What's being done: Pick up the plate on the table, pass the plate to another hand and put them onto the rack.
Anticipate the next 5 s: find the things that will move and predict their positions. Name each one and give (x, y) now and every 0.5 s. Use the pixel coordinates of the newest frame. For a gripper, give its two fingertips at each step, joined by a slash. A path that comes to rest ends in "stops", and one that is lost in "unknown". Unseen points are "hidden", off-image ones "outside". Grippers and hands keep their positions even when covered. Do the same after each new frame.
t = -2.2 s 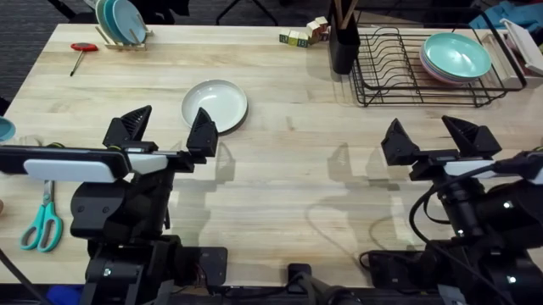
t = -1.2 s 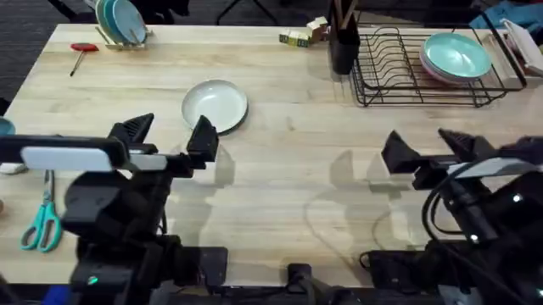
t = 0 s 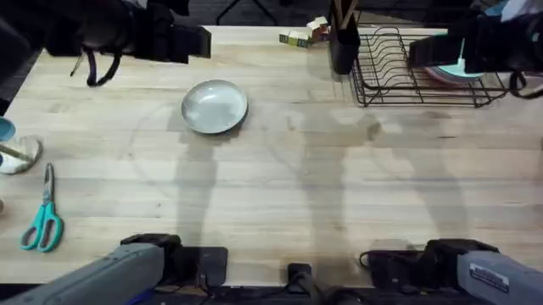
white plate: (215, 107) (215, 107) (215, 107) (215, 107) (215, 107) (210, 107) (209, 106) (211, 106) (208, 99) (205, 92) (219, 91)
robot's left gripper: (144, 41)/(195, 47) (140, 37)/(189, 44) (127, 77)/(168, 70) (149, 99)/(184, 91) (164, 106)/(197, 100) (166, 106)/(196, 101) (180, 103)/(185, 102) (185, 101)/(185, 101) (181, 89)/(181, 89) (176, 76)/(176, 76) (189, 73)/(189, 73)
robot's right gripper: (416, 56)/(468, 54) (414, 53)/(466, 51) (415, 50)/(465, 53) (415, 50)/(465, 53) (415, 50)/(465, 53) (415, 50)/(465, 53) (415, 49)/(465, 52) (415, 48)/(465, 52) (415, 47)/(466, 50) stops

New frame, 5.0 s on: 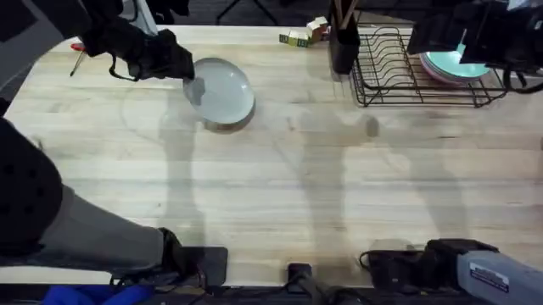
white plate: (219, 91) (243, 80) (253, 76) (254, 77) (254, 77) (254, 77) (253, 77) (256, 78) (273, 70) (290, 57) hidden
robot's left gripper: (189, 73)/(189, 73) (213, 62)/(213, 62) (223, 55)/(223, 55) (223, 54)/(223, 54) (223, 54)/(223, 54) (223, 54)/(223, 54) (223, 54)/(223, 54) (222, 55)/(224, 54) (213, 56)/(235, 39) (179, 22)/(213, 12) (166, 18)/(205, 10)
robot's right gripper: (416, 44)/(465, 54) (401, 18)/(441, 35) (339, 30)/(377, 41) (295, 54)/(332, 69) (281, 59)/(323, 67) (273, 65)/(313, 71) (289, 72)/(293, 72) (291, 72)/(291, 72) (304, 66)/(304, 66) (361, 10)/(361, 10) outside

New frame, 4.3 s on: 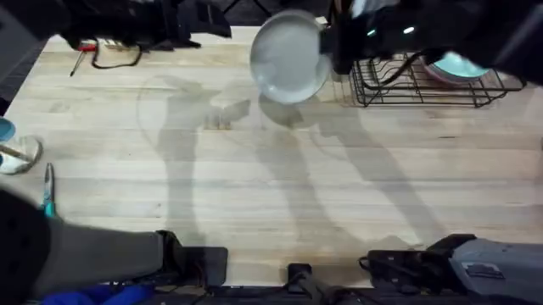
white plate: (290, 57) hidden hidden hidden (406, 3) (403, 8) (400, 17) (399, 25) stops
robot's left gripper: (199, 42)/(227, 29) (166, 13)/(205, 5) (166, 22)/(205, 13) stops
robot's right gripper: (327, 43)/(327, 43) outside outside outside outside outside outside (402, 20)/outside (402, 21)/outside outside (429, 11)/outside

